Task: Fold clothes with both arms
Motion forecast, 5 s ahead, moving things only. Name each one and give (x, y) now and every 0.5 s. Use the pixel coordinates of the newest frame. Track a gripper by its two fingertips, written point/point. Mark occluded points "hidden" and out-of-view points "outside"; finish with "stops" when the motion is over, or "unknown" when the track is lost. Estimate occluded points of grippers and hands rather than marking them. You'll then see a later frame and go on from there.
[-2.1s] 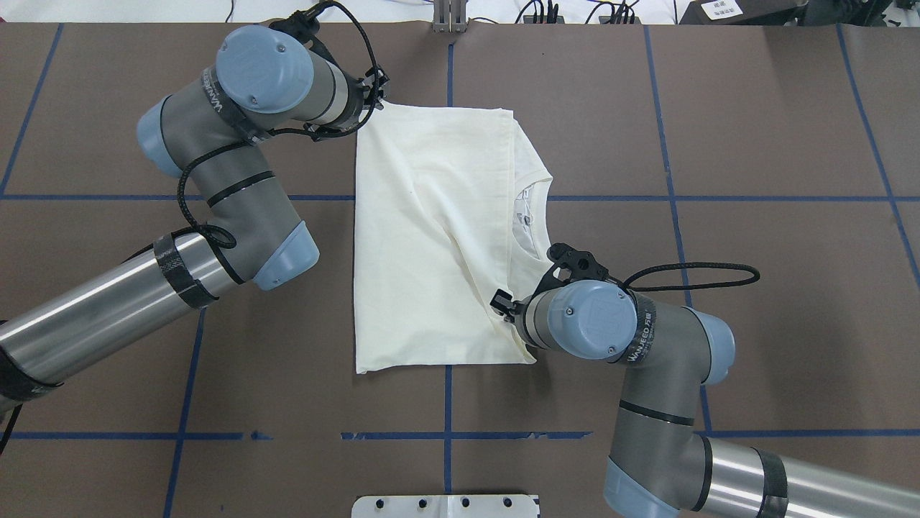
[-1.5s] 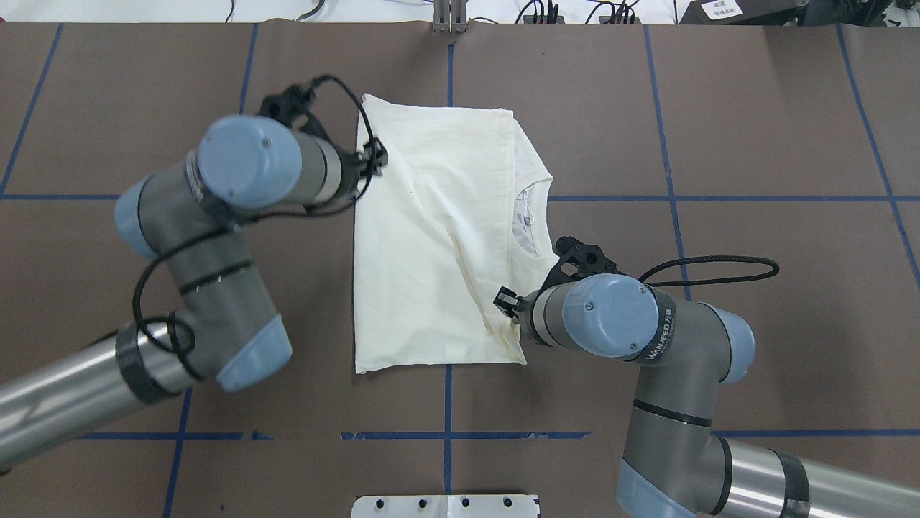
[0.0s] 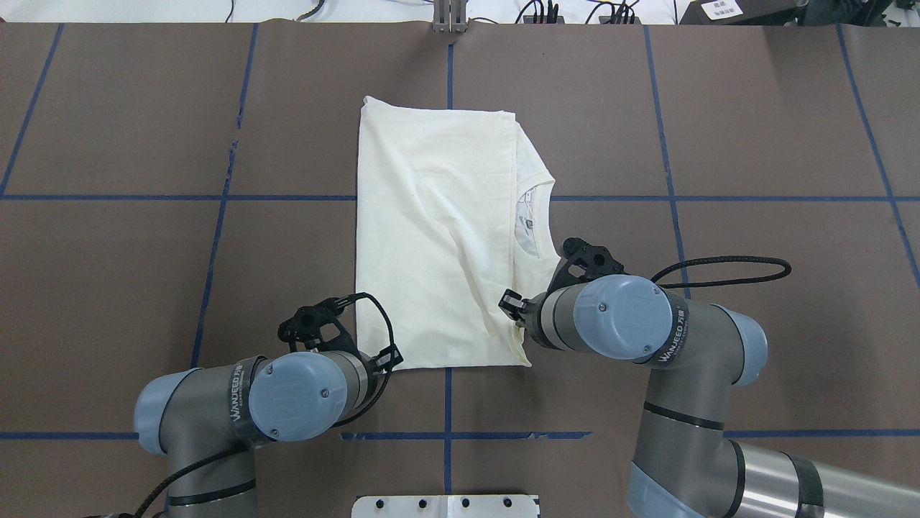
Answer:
white T-shirt: (447, 237) (481, 283) (494, 303) (494, 304) (494, 304) (494, 304) (494, 304) (494, 304) (497, 275) (503, 235) (498, 210)
robot's left gripper: (364, 375)/(381, 365) (375, 399)/(375, 399) (379, 446)/(381, 445) (408, 450)/(424, 440) (406, 441)/(422, 430) (400, 443)/(423, 428) (401, 448)/(421, 435) (413, 444)/(414, 443) (407, 371)/(408, 370) (415, 211)/(416, 210) (391, 150)/(393, 149)
robot's right gripper: (521, 321)/(523, 322) (550, 355)/(552, 356) (570, 392)/(572, 393) (570, 394)/(572, 395) (570, 394)/(571, 395) (569, 393)/(571, 394) (568, 393)/(569, 394) (567, 393)/(569, 394) (572, 343)/(574, 344) (564, 209)/(565, 210) (556, 150)/(559, 152)

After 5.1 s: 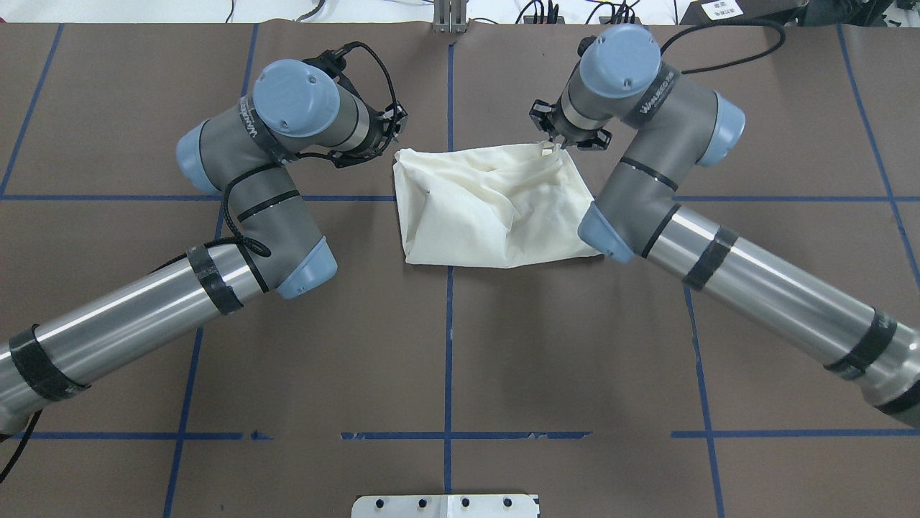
robot's left gripper: (384, 149)/(393, 142) (351, 145)/(386, 120) (386, 212)/(397, 206) (410, 228)/(410, 228) (400, 203)/(400, 202) (424, 217)/(424, 217) (423, 277)/(423, 276) (414, 290)/(415, 290) (416, 245)/(417, 245) (420, 253)/(421, 253) (361, 250)/(361, 250)
robot's right gripper: (555, 142)/(562, 145) (547, 104)/(585, 119) (528, 115)/(571, 136) (530, 150)/(535, 152) (527, 155)/(527, 155) (527, 156)/(527, 156) (527, 156)/(527, 156) (526, 155)/(526, 155) (530, 149)/(530, 149) (573, 141)/(573, 141) (661, 139)/(661, 139)

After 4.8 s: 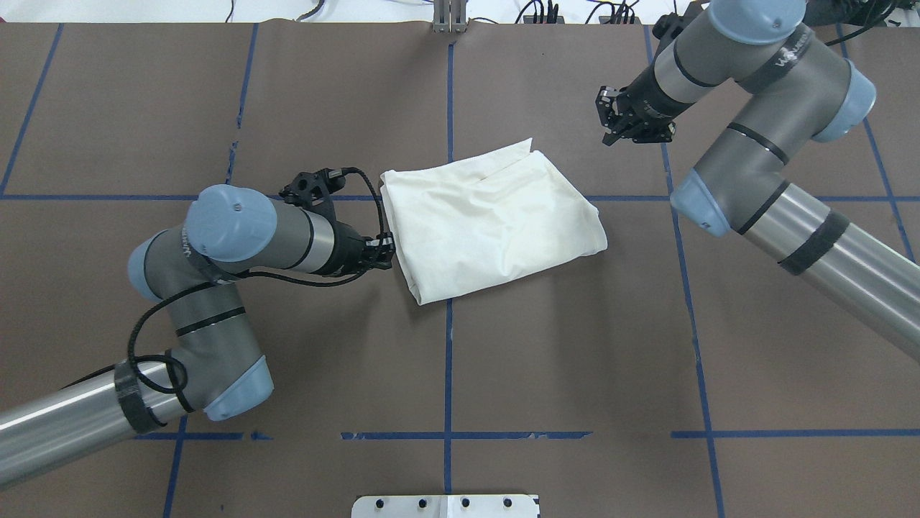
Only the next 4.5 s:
robot's left gripper: (389, 260)/(390, 260) (295, 226)/(296, 226) (89, 167)/(100, 170) outside outside outside outside outside stops
robot's right gripper: (610, 140)/(610, 140) (750, 137)/(750, 137) (908, 132)/outside outside outside outside outside outside stops

